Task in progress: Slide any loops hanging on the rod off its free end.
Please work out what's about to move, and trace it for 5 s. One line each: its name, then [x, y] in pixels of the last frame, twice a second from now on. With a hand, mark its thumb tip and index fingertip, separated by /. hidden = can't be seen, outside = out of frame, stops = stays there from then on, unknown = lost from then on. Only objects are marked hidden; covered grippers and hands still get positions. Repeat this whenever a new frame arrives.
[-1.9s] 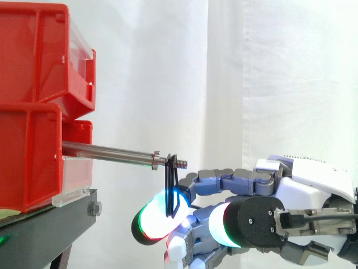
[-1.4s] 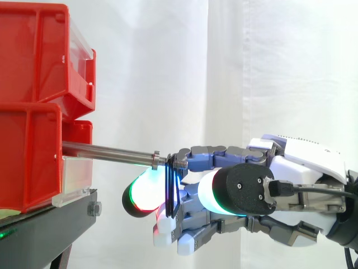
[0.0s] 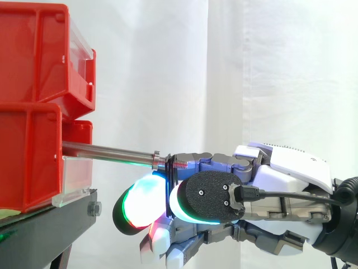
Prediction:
black rectangular loop: [168, 186] [169, 186] [173, 183] [176, 182] [178, 184] [180, 174] [176, 177] [176, 178] [175, 180] stops
black rectangular loop: [171, 186] [172, 186] [176, 183] [182, 181] [186, 184] [199, 184] [208, 185] [208, 184] [208, 182] [209, 175] [202, 163]
black rectangular loop: [175, 187] [176, 186] [180, 183] [187, 180] [191, 184] [201, 182] [210, 184] [209, 183] [210, 181] [210, 173] [204, 161]
five-fingered robot hand: [173, 202]/[136, 217] [174, 204]/[136, 224] [179, 201]/[145, 223] [185, 199]/[155, 222] [190, 210]/[161, 233] [187, 205]/[165, 228] [197, 201]/[174, 228] [196, 200]/[173, 228] [198, 197]/[172, 227] [198, 191]/[169, 224] [190, 179]/[165, 211]

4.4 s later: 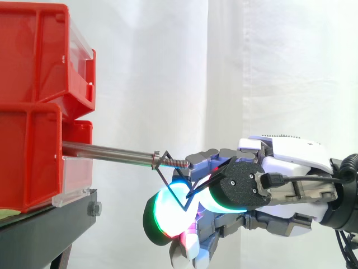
black rectangular loop: [175, 181] [176, 181] [178, 180] [178, 183] [190, 189] [207, 186] [242, 177] [248, 173] [250, 157] [260, 153] [262, 148]
black rectangular loop: [210, 178] [204, 163] [196, 163] [197, 171] [210, 185] [229, 175] hidden hidden hidden hidden hidden
black rectangular loop: [211, 177] [205, 161] [199, 161] [201, 168] [213, 183] [231, 174] hidden hidden hidden hidden hidden
five-fingered robot hand: [200, 194]/[171, 227] [191, 179]/[165, 211] [186, 179]/[167, 210] [186, 186]/[168, 213] [199, 204]/[183, 233] [219, 196]/[203, 226] [250, 179]/[233, 208] [257, 174]/[242, 205] [264, 154]/[248, 187] [269, 144]/[255, 179] [273, 140]/[258, 172]

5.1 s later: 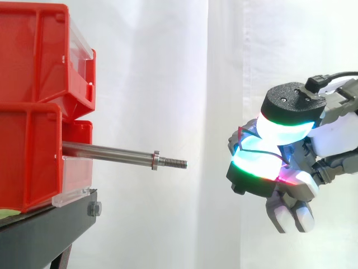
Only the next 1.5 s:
black rectangular loop: [262, 146] [258, 138] [258, 133] [258, 127]
five-fingered robot hand: [274, 140]/[258, 170] [268, 131]/[252, 161] [264, 130]/[250, 161] [261, 129]/[249, 162]

